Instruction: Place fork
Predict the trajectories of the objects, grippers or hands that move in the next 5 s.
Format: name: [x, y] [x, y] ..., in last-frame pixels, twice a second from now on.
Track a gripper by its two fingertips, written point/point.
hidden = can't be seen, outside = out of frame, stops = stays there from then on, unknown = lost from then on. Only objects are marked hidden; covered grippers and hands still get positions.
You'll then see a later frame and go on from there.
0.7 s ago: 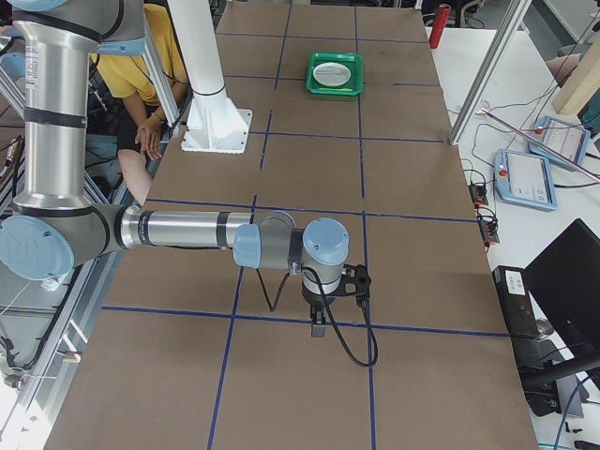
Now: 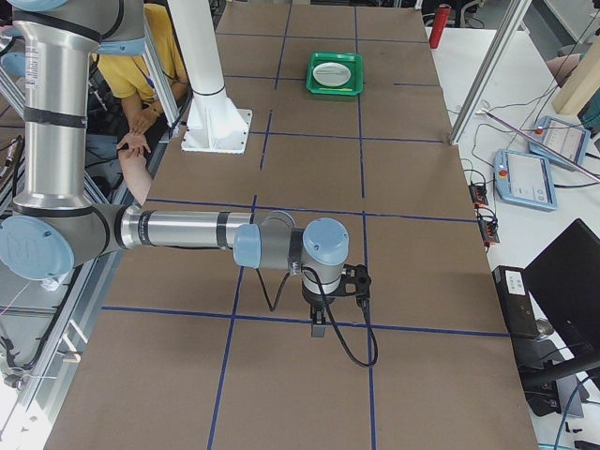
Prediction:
pale plastic fork: [331, 73] [331, 73] [331, 73] [331, 73] [331, 73] [331, 73] [331, 73] [332, 70] [333, 65] [334, 59] [337, 54]
right gripper: outside outside [340, 51]/[340, 48] [337, 58]/[338, 55] [332, 71]/[332, 69] [331, 74]/[332, 72] [332, 74]/[332, 72] [332, 72]/[332, 70] [333, 66]/[333, 65] [334, 60]/[334, 58] [337, 55]/[337, 53]

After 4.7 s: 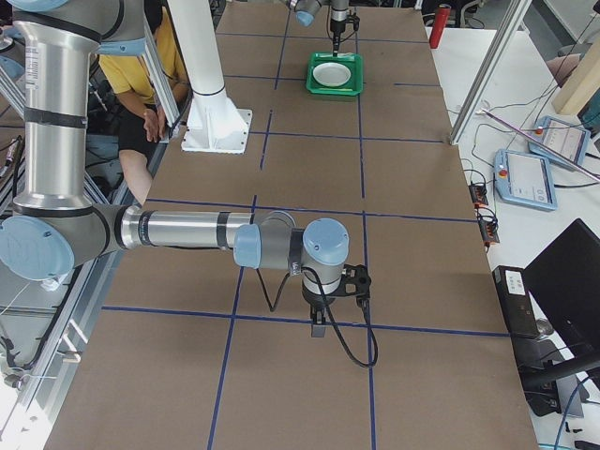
pale plastic fork: [335, 56] [338, 53] [341, 49] [343, 46] hidden hidden hidden hidden hidden hidden hidden
right gripper: [335, 57]/[335, 55] [338, 53]/[338, 52] [341, 50]/[341, 48] [344, 47]/[344, 45] outside outside outside outside outside outside outside

